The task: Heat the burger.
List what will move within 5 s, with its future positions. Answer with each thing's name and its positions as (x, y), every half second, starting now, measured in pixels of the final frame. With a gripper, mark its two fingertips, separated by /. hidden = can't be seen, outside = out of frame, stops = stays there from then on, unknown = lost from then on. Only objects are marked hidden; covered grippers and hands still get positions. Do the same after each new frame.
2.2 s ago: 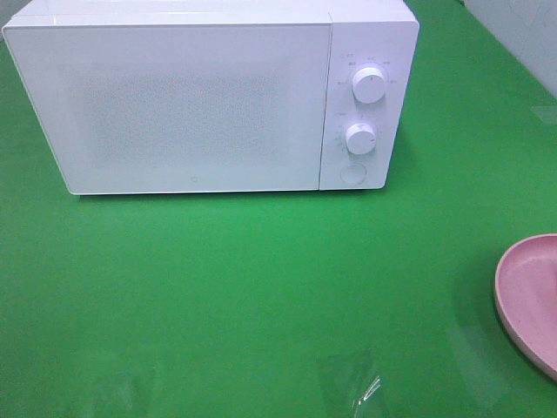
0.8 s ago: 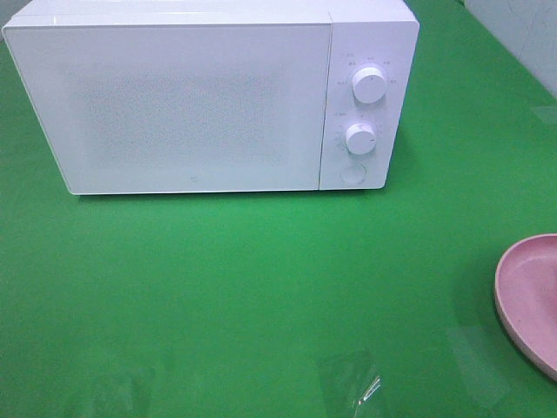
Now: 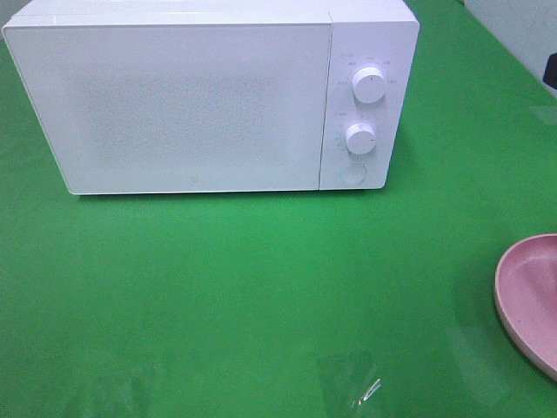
black robot gripper: outside (536, 53)/(546, 53) (492, 75)/(505, 76) (420, 114)/(433, 118) (362, 146)/(372, 152) (374, 141)/(381, 145) (377, 173)/(380, 179) (387, 191)/(388, 198) (375, 196)/(376, 203) (360, 186)/(361, 193) (356, 177)/(357, 183)

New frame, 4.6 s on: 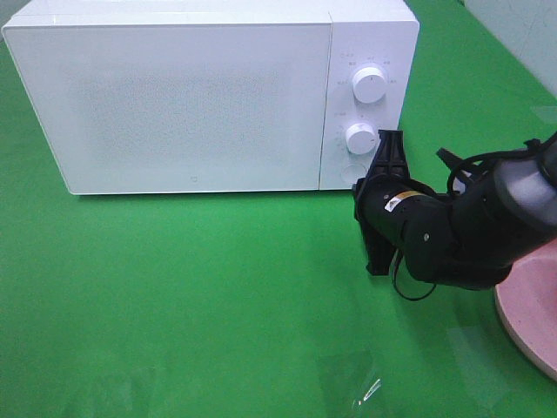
white microwave door: (178, 108) (178, 108) (178, 108) (178, 108) (178, 109) (158, 138) (116, 175) (103, 185) stops
black robot gripper: (358, 184)/(359, 190) (356, 176)/(356, 182) (354, 170)/(354, 176) (352, 170)/(352, 176) (349, 170)/(349, 176) (348, 170)/(348, 176) (349, 169)/(349, 175) (357, 168)/(357, 174) (357, 189)/(358, 195) (352, 199)/(356, 204) (373, 241)/(379, 246)

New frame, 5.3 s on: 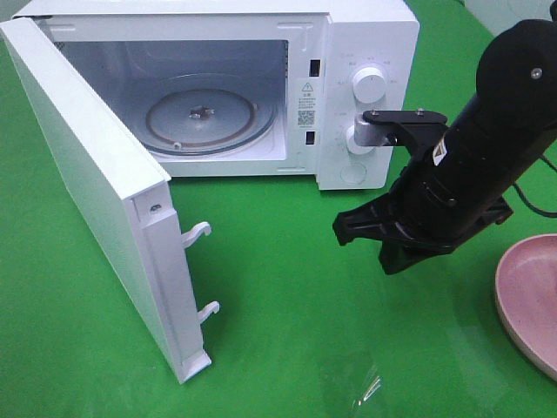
black robot gripper: (386, 266)/(393, 271) (456, 276)/(464, 280) (548, 244)/(555, 250) (527, 279)/(549, 279) (506, 314)/(541, 308) (490, 339)/(528, 330) (485, 349)/(518, 336) (491, 351)/(514, 336) (515, 343)/(523, 336) (523, 344)/(531, 337) (540, 347)/(547, 341)

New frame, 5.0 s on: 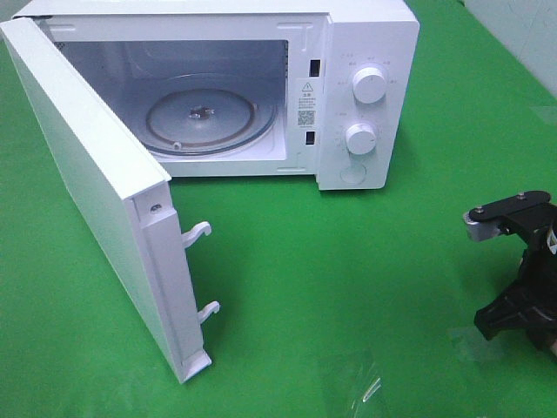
pink plate: (555, 305) (555, 309) hidden hidden (555, 279) (555, 275) (555, 273) (555, 266) (555, 264) (516, 255) (476, 241)
burger with lettuce: hidden hidden hidden hidden hidden hidden (555, 223) (555, 225) (555, 219) (513, 204) (464, 186)
black robot gripper: (540, 347)/(547, 341) (540, 356)/(547, 349) (549, 340)/(552, 333) (555, 329)/(555, 323) (555, 331)/(555, 324) (555, 328)/(555, 320) (555, 328)/(555, 320) (555, 326)/(555, 318) (555, 323)/(555, 314) (536, 313)/(539, 304) (509, 299)/(513, 290)

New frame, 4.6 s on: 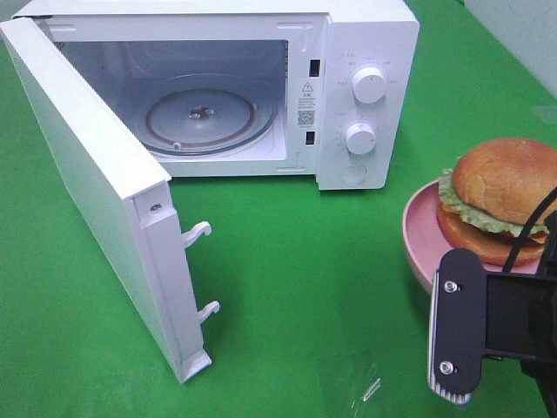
pink plate: (507, 253) (468, 238) (434, 234) (404, 237) (383, 236) (377, 232) (365, 228) (335, 194) (310, 182) (277, 176) (249, 164)
burger with lettuce: (504, 201) (454, 183) (411, 180) (373, 187) (350, 188) (346, 184) (335, 179) (312, 148) (289, 141) (259, 137) (234, 127)
black robot gripper: (532, 311)/(535, 302) (503, 296)/(507, 287) (480, 290)/(485, 281) (461, 290)/(466, 281) (450, 285)/(455, 276) (446, 277)/(451, 269) (433, 270)/(438, 261) (394, 231)/(399, 223) (363, 216)/(369, 208) (325, 206)/(329, 199) (292, 191)/(297, 183)

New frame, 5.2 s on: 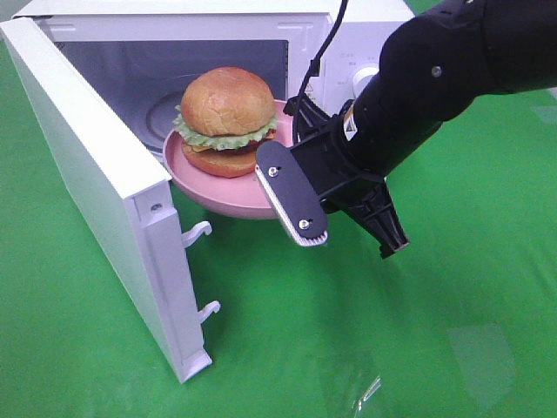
pink plate: (242, 159) (225, 154) (208, 145) (198, 130) (205, 126) (212, 121) (213, 115) (207, 113) (201, 116) stops
burger with lettuce: (226, 123) (210, 118) (195, 110) (188, 95) (194, 93) (200, 89) (203, 84) (198, 82) (191, 84) stops
black robot gripper: (284, 185)/(288, 178) (262, 179)/(266, 171) (238, 167)/(243, 160) (221, 152)/(225, 145) (219, 149)/(222, 142) (217, 145)/(219, 138) (213, 138)/(216, 131) (207, 136)/(210, 129) (201, 138)/(203, 132) (198, 139)/(201, 130) (197, 142)/(201, 122)

